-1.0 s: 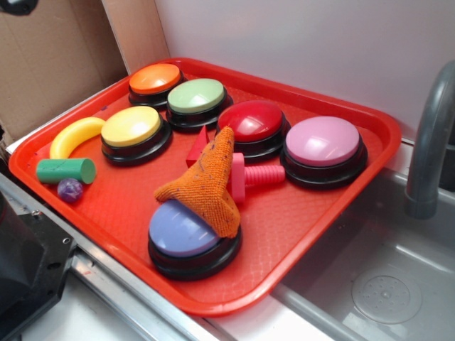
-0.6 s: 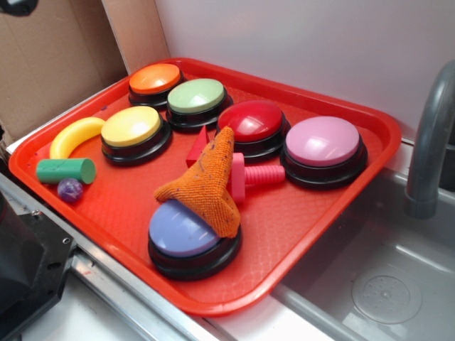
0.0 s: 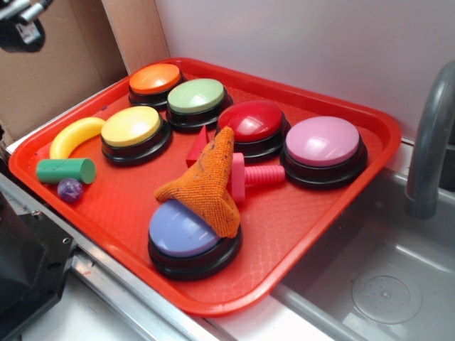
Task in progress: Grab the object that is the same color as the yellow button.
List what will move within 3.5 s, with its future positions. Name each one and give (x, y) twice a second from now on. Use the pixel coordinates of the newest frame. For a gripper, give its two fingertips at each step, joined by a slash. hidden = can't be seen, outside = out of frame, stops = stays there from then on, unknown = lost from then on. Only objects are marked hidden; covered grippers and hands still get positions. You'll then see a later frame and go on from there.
yellow toy banana: (74, 134) (74, 134) (74, 134) (74, 134) (74, 134) (74, 134) (66, 113) (52, 76)
robot's right gripper: outside/(34, 53) (3, 90)/(50, 88) (25, 118)/(67, 113) (43, 140)/(82, 136) (48, 151)/(86, 148) (60, 153)/(83, 151) (44, 135)/(69, 132) (38, 91)/(71, 90)

